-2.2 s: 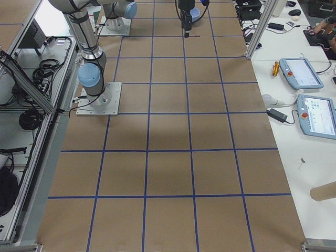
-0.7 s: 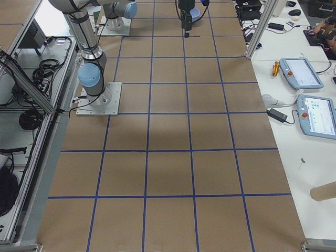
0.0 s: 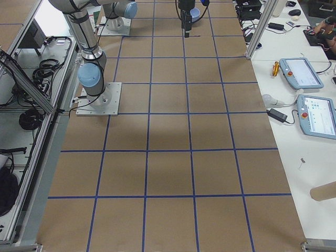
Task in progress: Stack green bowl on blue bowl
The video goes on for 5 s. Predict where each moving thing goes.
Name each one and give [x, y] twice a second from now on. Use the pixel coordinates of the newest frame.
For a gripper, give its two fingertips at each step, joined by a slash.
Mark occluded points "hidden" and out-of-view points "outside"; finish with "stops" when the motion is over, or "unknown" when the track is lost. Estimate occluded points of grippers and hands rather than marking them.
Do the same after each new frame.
robot's left gripper: outside outside outside outside outside outside outside outside outside [177, 3]/[176, 3] [177, 4]/[175, 4]

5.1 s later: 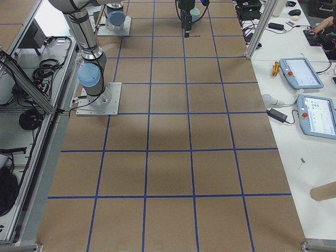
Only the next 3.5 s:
robot's left gripper: [178, 4]/[174, 5] outside/[172, 1] outside outside outside outside outside outside

